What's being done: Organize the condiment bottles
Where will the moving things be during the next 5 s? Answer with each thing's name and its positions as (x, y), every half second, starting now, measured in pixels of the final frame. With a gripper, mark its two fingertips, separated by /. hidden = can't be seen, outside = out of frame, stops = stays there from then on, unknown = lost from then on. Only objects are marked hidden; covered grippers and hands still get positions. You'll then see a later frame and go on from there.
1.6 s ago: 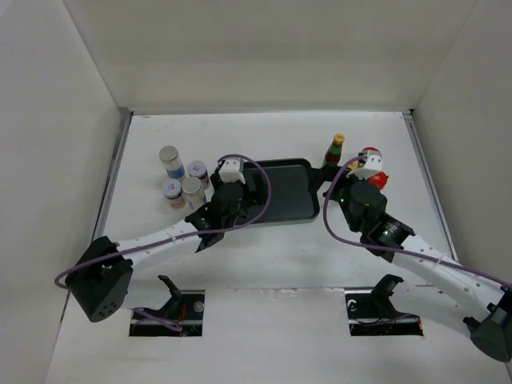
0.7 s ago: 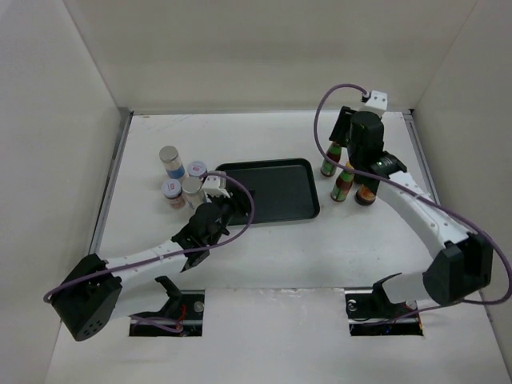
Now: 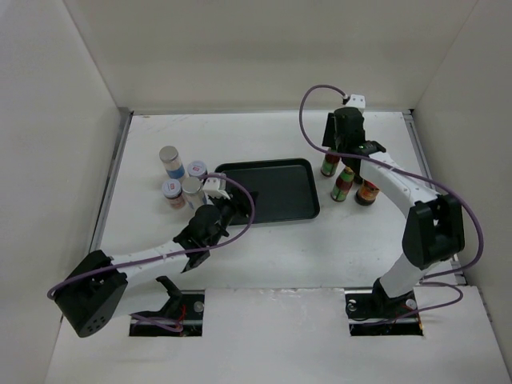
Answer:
yellow-capped sauce bottle: (332, 155) (319, 155) (307, 155) (292, 157) (281, 160) (276, 159) stops
yellow-capped sauce bottle: (343, 182) (343, 182) (343, 182) (343, 182) (343, 182) (343, 182) hidden (343, 182) (344, 179) (328, 171) (308, 161)
robot's right gripper: (329, 136)/(345, 138) (333, 136)/(344, 138) (315, 126)/(326, 126) (286, 143)/(297, 142) (276, 142)/(286, 140) (265, 138)/(284, 136) (341, 143)/(353, 146) (342, 160)/(363, 164) (346, 160)/(357, 162) (316, 137)/(327, 138) (299, 139)/(309, 139)

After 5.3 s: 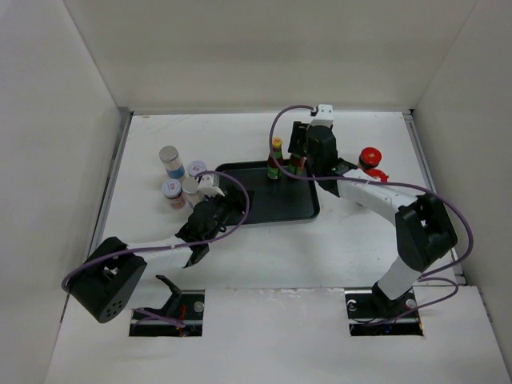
red-lidded sauce jar: (370, 187) hidden (370, 187) (370, 187) (353, 186) (301, 184) (281, 188) stops
red-lidded sauce jar: (366, 166) hidden (366, 166) (366, 166) (366, 166) (366, 166) (366, 166) (366, 166) (366, 166) (357, 164) (341, 160)
robot's right gripper: (292, 136)/(311, 136) (354, 151)/(361, 154) (369, 173)/(394, 186) (363, 178)/(383, 187) (345, 179)/(366, 185) (288, 174)/(310, 173) (269, 185)/(291, 182) (277, 162)/(303, 161) (367, 148)/(391, 160) (359, 155)/(381, 164) (354, 159)/(373, 166)

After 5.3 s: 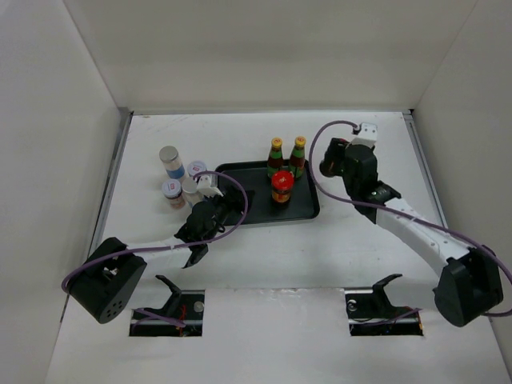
red-lidded sauce jar: (333, 158) (308, 177) (305, 183) stops
tall silver-lidded shaker: (194, 194) (194, 194) (194, 194) (194, 194) hidden hidden (197, 193) (213, 181) (239, 171) (251, 168) (254, 165)
robot's left gripper: (239, 192)/(253, 191) (239, 192)/(253, 191) (240, 191)/(253, 191) (229, 171)/(244, 168) (185, 176)/(211, 168) (181, 189)/(207, 183) (183, 186)/(203, 181) (195, 177)/(213, 175) (231, 153)/(249, 153) (245, 152)/(262, 152) (232, 151)/(261, 151)
robot's right gripper: (327, 152)/(348, 156) (296, 172)/(316, 172) (293, 180)/(318, 179) (310, 163)/(329, 164) (305, 177)/(325, 179) (300, 178)/(322, 179) stops

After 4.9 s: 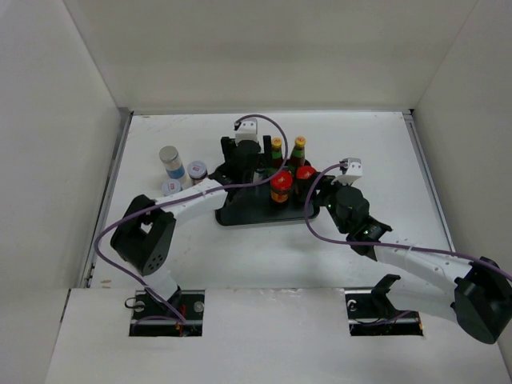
tall silver-lidded shaker: (172, 163) hidden hidden hidden hidden hidden hidden hidden hidden (233, 169) (233, 169)
robot's left gripper: (238, 150)/(266, 150) (165, 153)/(192, 139) (156, 166)/(180, 153) (160, 165)/(175, 157) (161, 152)/(177, 145) (215, 141)/(234, 138) (222, 159)/(239, 157) (220, 167)/(243, 163) (200, 159)/(227, 152) (188, 173)/(211, 167) (187, 178)/(208, 173)

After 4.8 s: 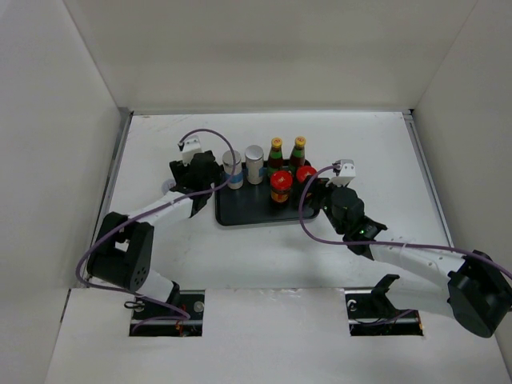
robot's left gripper: (185, 176)/(208, 170) (189, 171)/(206, 166) (186, 165)/(204, 160) (214, 182)/(234, 182) (240, 194)/(259, 195) (246, 185)/(271, 187) (207, 179)/(231, 174) (161, 195)/(186, 182) (163, 193)/(179, 183) (190, 184)/(210, 178) (221, 196)/(240, 194)

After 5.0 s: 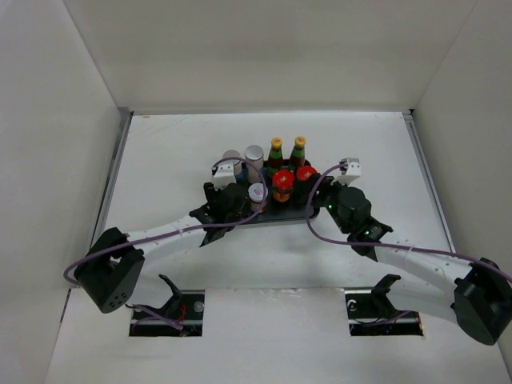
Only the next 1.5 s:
robot's left gripper: (221, 196)/(240, 194) (218, 187)/(247, 182) (192, 180)/(220, 169) (184, 205)/(207, 188)
robot's right gripper: (294, 180)/(317, 181) (295, 180)/(318, 180) (302, 176)/(326, 178) (328, 173)/(329, 173)

